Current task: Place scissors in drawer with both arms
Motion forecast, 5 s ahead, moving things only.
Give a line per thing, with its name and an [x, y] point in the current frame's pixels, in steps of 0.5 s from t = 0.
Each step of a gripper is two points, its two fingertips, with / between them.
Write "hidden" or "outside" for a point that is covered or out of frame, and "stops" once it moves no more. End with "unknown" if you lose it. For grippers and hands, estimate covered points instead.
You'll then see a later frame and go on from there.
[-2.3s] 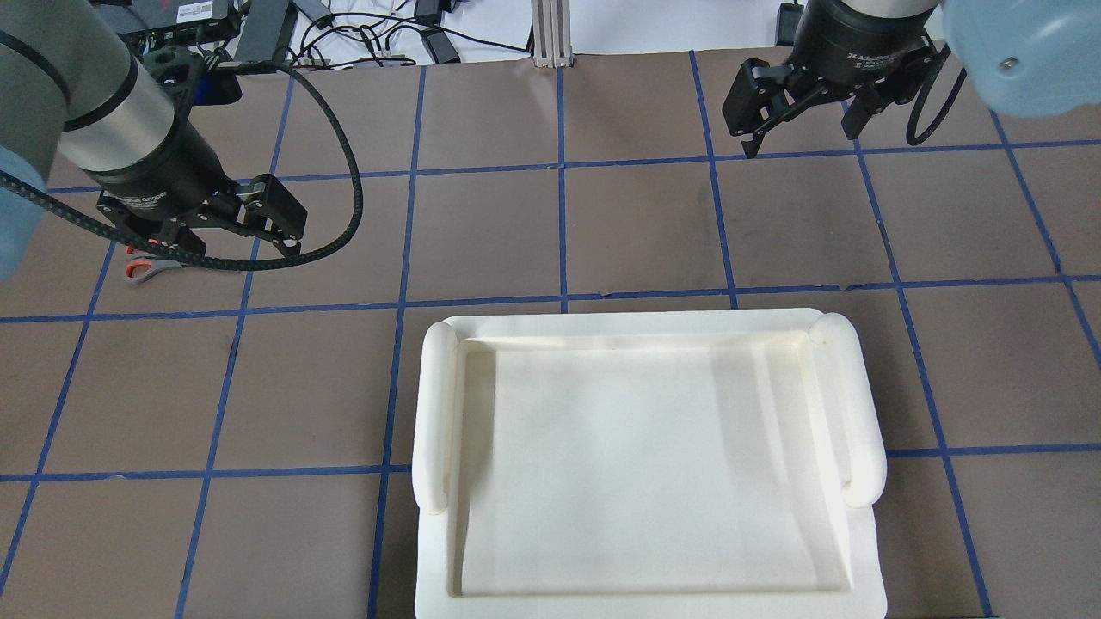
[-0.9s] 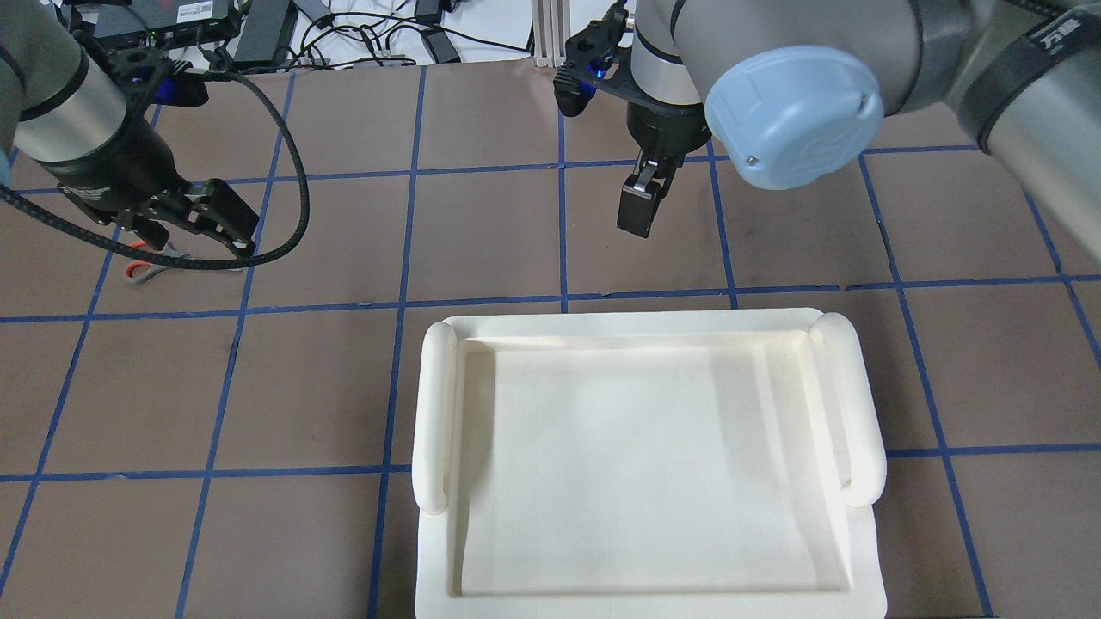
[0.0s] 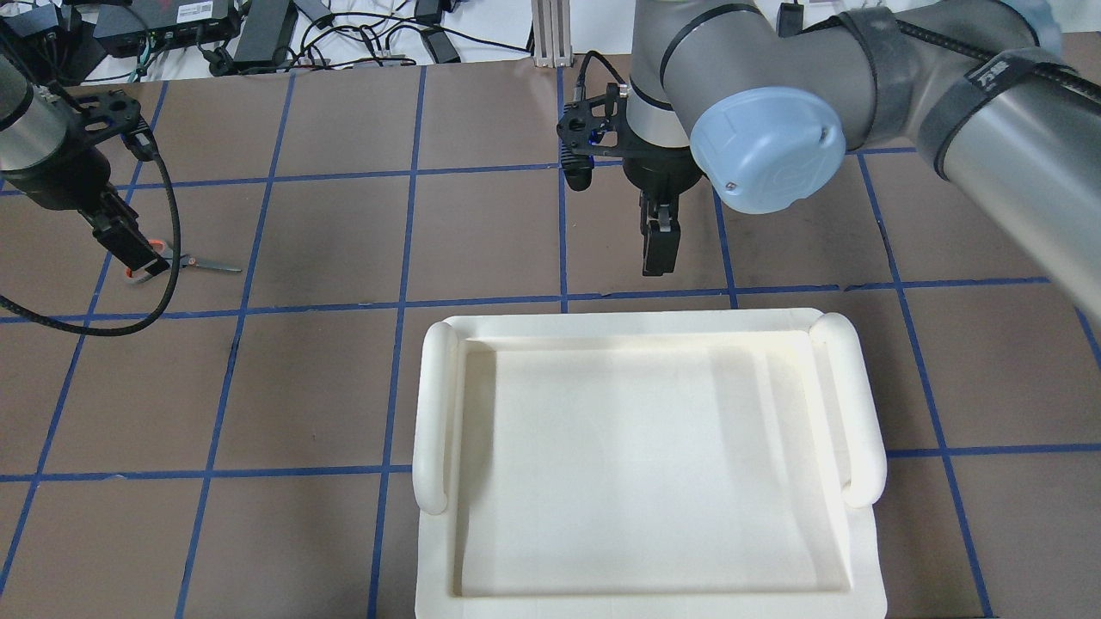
orange-handled scissors: [177, 263] [177, 263] [177, 263] [177, 263] [177, 263] [178, 259] [175, 250] [169, 239] [165, 227] [168, 212] [176, 203]
robot's left gripper: [137, 224]/[167, 269] [147, 215]/[157, 266] [168, 213]/[165, 265] [185, 215]/[174, 265] [190, 222]/[176, 270] [192, 233]/[181, 268] [185, 241]/[179, 258] [177, 230]/[171, 247] [174, 216]/[167, 233] [177, 203]/[171, 222] [186, 194]/[181, 213]
robot's right gripper: [652, 270]/[650, 207] [628, 275]/[624, 218] [625, 294]/[618, 240] [613, 317]/[606, 263] [615, 337]/[609, 283] [619, 347]/[612, 294] [622, 356]/[615, 303] [619, 349]/[611, 297] [616, 341]/[608, 290] stops

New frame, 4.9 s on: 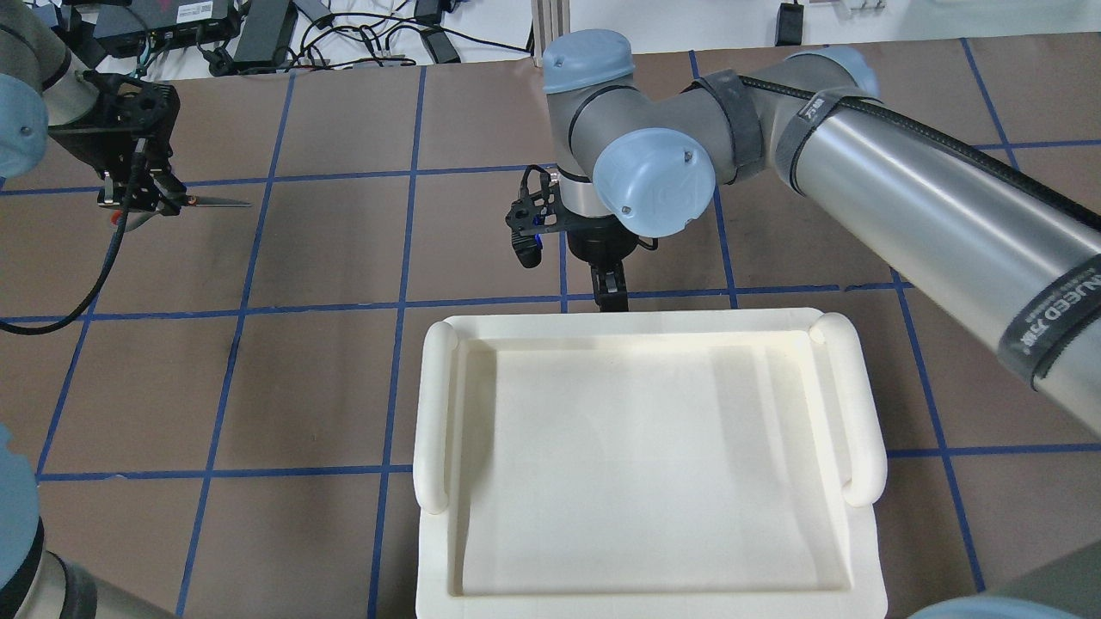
orange-handled scissors: [175, 203] [177, 203] [177, 203] [177, 203] [177, 203] [178, 204] [178, 207] [179, 208] [181, 208] [230, 204] [307, 198]
wooden drawer with white handle: hidden hidden hidden [614, 391] [613, 364] [610, 343] [607, 327] stops
robot's left gripper: [186, 194]/[180, 213] [185, 196]/[180, 215] [184, 197]/[178, 216] [183, 197]/[178, 216] [183, 197]/[178, 216] [183, 199]/[178, 217] [185, 201]/[180, 220] [187, 202]/[181, 221] [188, 203]/[183, 222] [218, 190]/[213, 209] [309, 177]/[306, 197]
robot's right gripper: [616, 342]/[607, 292] [610, 326]/[601, 275] [603, 306]/[594, 255] [604, 288]/[597, 238] [606, 259]/[600, 209] [602, 238]/[596, 188] [599, 221]/[594, 170] [602, 217]/[597, 166] [608, 195]/[605, 141] [682, 143]/[684, 78] [750, 123]/[761, 52]

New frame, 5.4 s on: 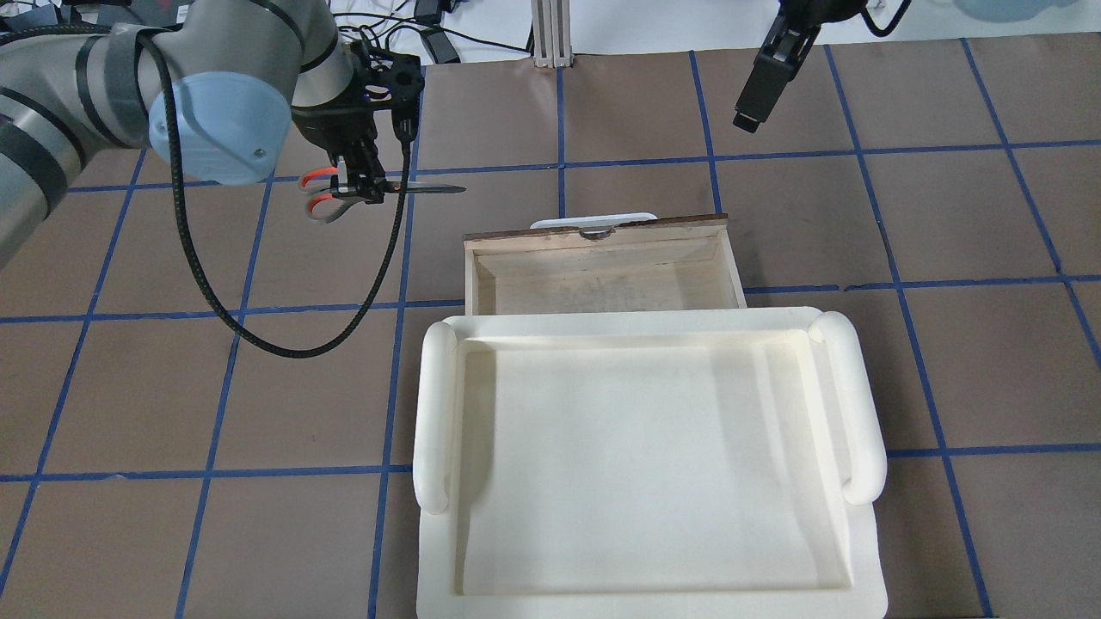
orange-handled scissors: [372, 193] [441, 208] [510, 243] [545, 276] [552, 292] [542, 303] stops
robot's left gripper: [376, 181]/[374, 202] [445, 198]/[444, 220] [514, 234]/[511, 257] [550, 266]/[546, 289] [558, 278]/[554, 300] [562, 255]/[553, 306] [533, 212]/[537, 272] [409, 143]/[461, 186] [259, 146]/[340, 161] [207, 185]/[289, 186] [223, 201]/[306, 195]
robot's right gripper: [744, 124]/[780, 59] [741, 121]/[807, 71] [750, 148]/[830, 111] [745, 176]/[832, 149] [746, 189]/[833, 163] [746, 189]/[833, 163] [747, 189]/[834, 163] [748, 188]/[835, 161] [753, 184]/[841, 157] [749, 169]/[841, 149] [748, 153]/[841, 137]

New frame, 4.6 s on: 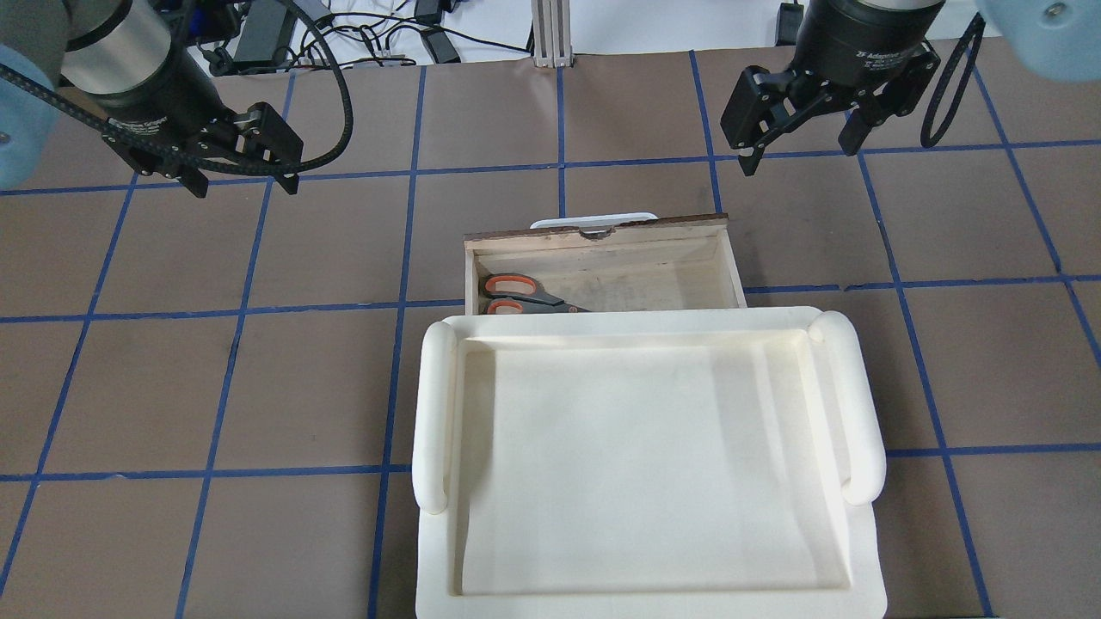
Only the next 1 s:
robot's left gripper: [211, 191]/[293, 188] [226, 204]/[309, 198] [233, 212]/[316, 205]

